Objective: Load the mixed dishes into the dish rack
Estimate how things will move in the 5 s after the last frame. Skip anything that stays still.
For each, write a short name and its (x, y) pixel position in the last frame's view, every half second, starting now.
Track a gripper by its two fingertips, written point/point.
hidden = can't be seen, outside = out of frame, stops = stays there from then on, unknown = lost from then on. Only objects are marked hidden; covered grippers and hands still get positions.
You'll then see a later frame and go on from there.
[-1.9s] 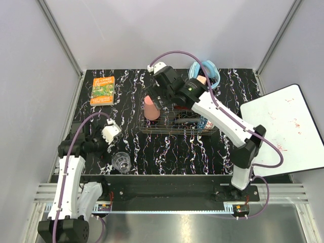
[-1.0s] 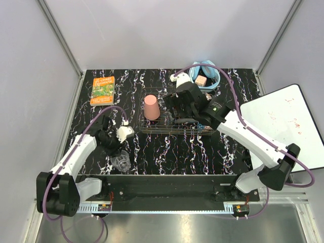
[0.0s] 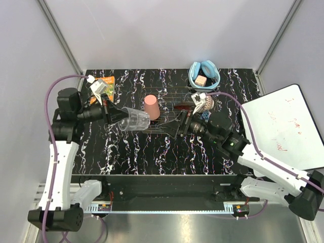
clear glass tumbler: (134, 119) (139, 117) (139, 120) (139, 121) (139, 122) (139, 124) (145, 116) (151, 107) (160, 114) (160, 117) (157, 120)
left gripper: (126, 118)/(129, 114) (128, 117)/(131, 112) (129, 119)/(132, 114) (129, 122)/(131, 116) (129, 125)/(130, 118) (129, 128)/(130, 119) (118, 120)/(119, 113) (104, 110)/(105, 106) (107, 117)/(111, 109) (105, 126)/(109, 118) (104, 130)/(108, 121)
right gripper: (166, 132)/(158, 126) (160, 128)/(155, 124) (154, 129)/(151, 122) (152, 128)/(148, 122) (151, 128)/(146, 121) (149, 127)/(144, 120) (152, 120)/(147, 113) (156, 110)/(150, 105) (161, 113)/(157, 110) (159, 115)/(154, 111) (156, 119)/(149, 115)

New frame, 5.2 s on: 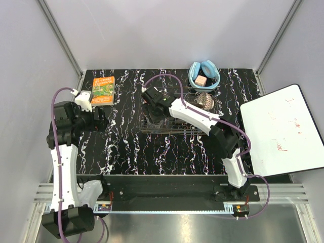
pink plastic cup: hidden hidden hidden (151, 103) (151, 103) (151, 103) (152, 104) (152, 107) (153, 109) stops
right gripper: (154, 121)/(148, 117) (154, 124)/(147, 120) (154, 122)/(145, 115) (156, 106)/(150, 99) (157, 96)/(152, 91) (156, 95)/(151, 91) (156, 96)/(151, 93) (157, 100)/(152, 97) (158, 106)/(152, 104) (163, 114)/(156, 106) (175, 125)/(170, 107)

